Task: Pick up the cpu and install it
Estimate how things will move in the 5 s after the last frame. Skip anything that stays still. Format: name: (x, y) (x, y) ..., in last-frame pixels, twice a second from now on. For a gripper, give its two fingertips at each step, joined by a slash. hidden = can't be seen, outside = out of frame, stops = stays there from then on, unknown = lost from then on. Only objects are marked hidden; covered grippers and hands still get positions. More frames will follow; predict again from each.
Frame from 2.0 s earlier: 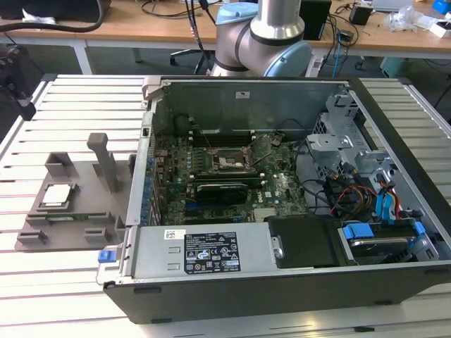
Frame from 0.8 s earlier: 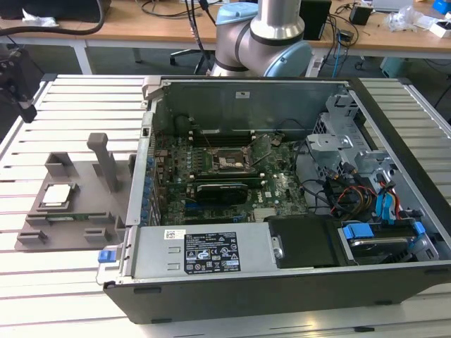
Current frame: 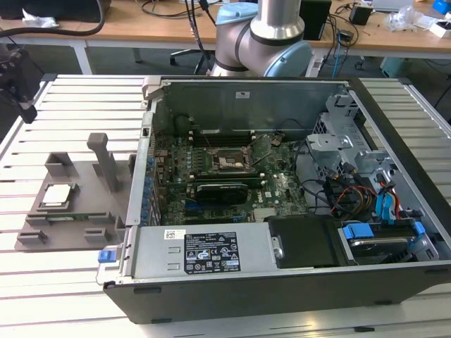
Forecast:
gripper: (34, 123)/outside (35, 124)/outside (35, 124)/outside (35, 126)/outside (35, 126)/outside (36, 127)/outside (37, 130)/outside (39, 134)/outside (40, 136)/(0, 135) stops

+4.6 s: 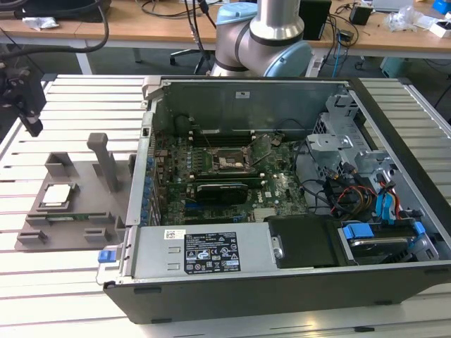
gripper: (40, 136)/(1, 135) (40, 137)/(1, 136) (41, 138)/(2, 137) (41, 139)/(2, 138) (42, 140)/(3, 139) (42, 141)/(3, 140) (43, 143)/(5, 143) (44, 146)/(6, 146) (46, 148)/(8, 148) stops

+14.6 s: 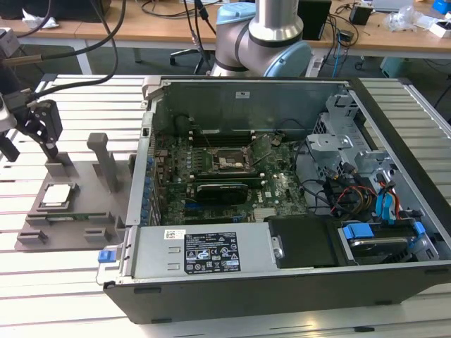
gripper: (55, 159)/(19, 161) (55, 160)/(19, 161) (56, 160)/(19, 161) (56, 160)/(20, 162) (56, 161)/(20, 162) (56, 161)/(20, 163) (57, 162)/(20, 163) (57, 163)/(21, 164) (58, 165)/(22, 166) stops

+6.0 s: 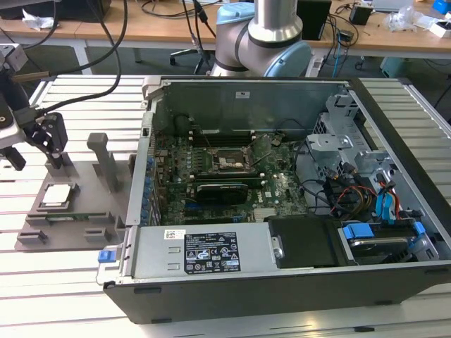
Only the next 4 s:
gripper: (60, 168)/(25, 169) (60, 168)/(25, 170) (61, 169)/(26, 170) (61, 170)/(27, 172) (63, 174)/(29, 176) (66, 176)/(31, 180) (67, 179)/(33, 183) (66, 181)/(31, 184) (70, 193)/(38, 194)

